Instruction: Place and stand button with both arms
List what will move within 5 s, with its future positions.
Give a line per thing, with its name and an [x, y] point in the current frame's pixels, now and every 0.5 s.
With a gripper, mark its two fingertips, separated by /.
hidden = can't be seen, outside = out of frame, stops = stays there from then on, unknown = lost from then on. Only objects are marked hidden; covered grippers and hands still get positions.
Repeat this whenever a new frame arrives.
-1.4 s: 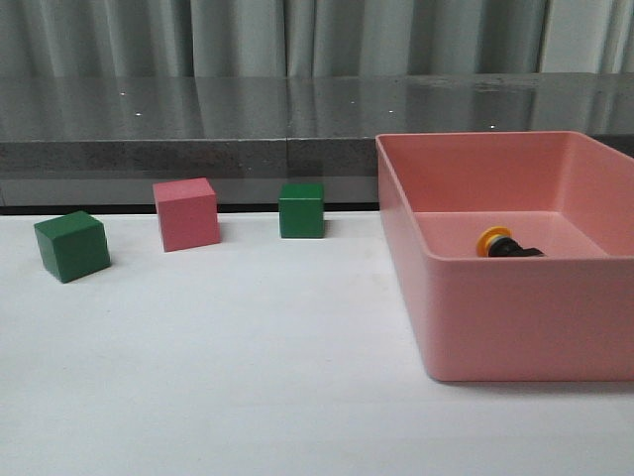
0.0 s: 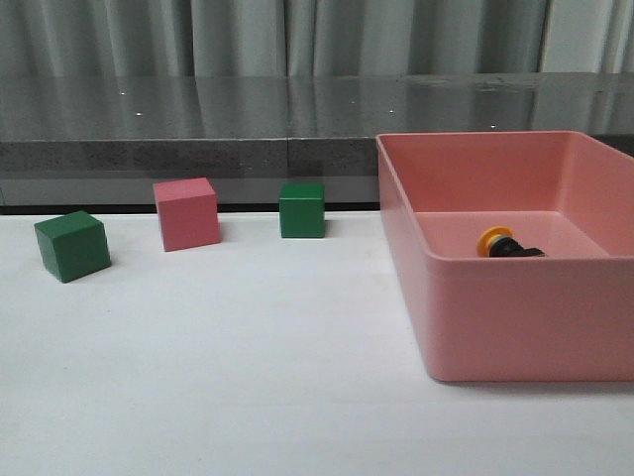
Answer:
yellow-capped push button: [511, 249] [511, 249] [511, 249] [448, 236] [343, 215] [238, 194] [206, 283] [211, 316] stops
right gripper: outside outside [486, 248]/[562, 227] [432, 241]/[496, 223] [341, 230]/[388, 217] [250, 220]/[279, 210] [224, 310]/[244, 299] [216, 331]/[238, 316] [205, 155]/[229, 144] outside outside

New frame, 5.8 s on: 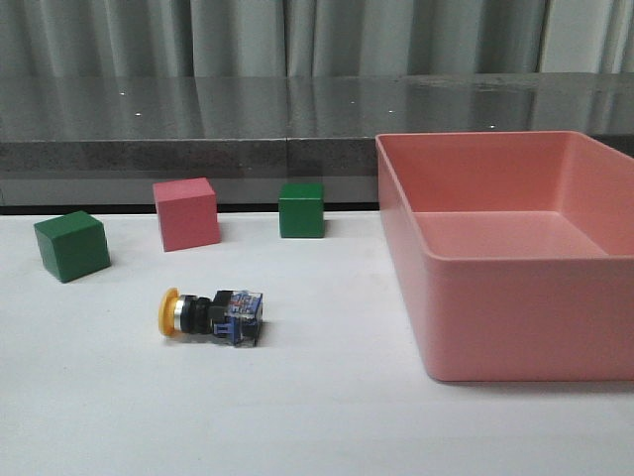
left gripper: outside outside outside outside outside outside [110, 199]/[126, 179] [130, 210]/[148, 190] [151, 277]/[168, 252] [169, 251]/[168, 200] [179, 264]/[175, 209]

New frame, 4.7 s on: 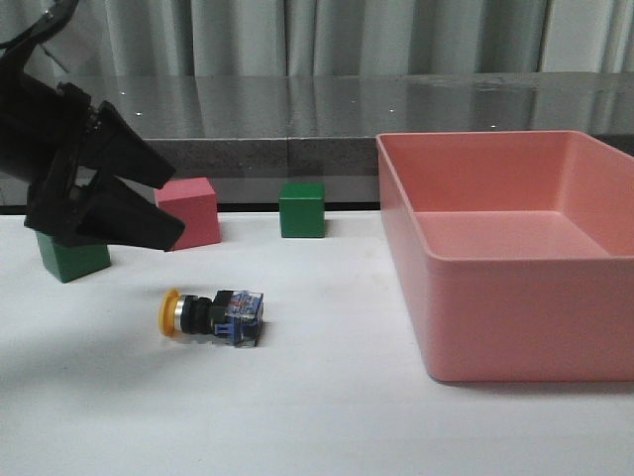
yellow-capped push button: [211, 316] [211, 319] [210, 321] [203, 302] [153, 231] [144, 226] [142, 272] [131, 292] stops
left gripper: [176, 240]/[168, 179] [180, 280]/[180, 228] [184, 320]/[191, 277] [177, 329]/[192, 295] [110, 239]/[140, 209] [109, 227]/[147, 198] [112, 271]/[154, 242] [111, 287]/[166, 244] [47, 194]/[80, 163] outside outside

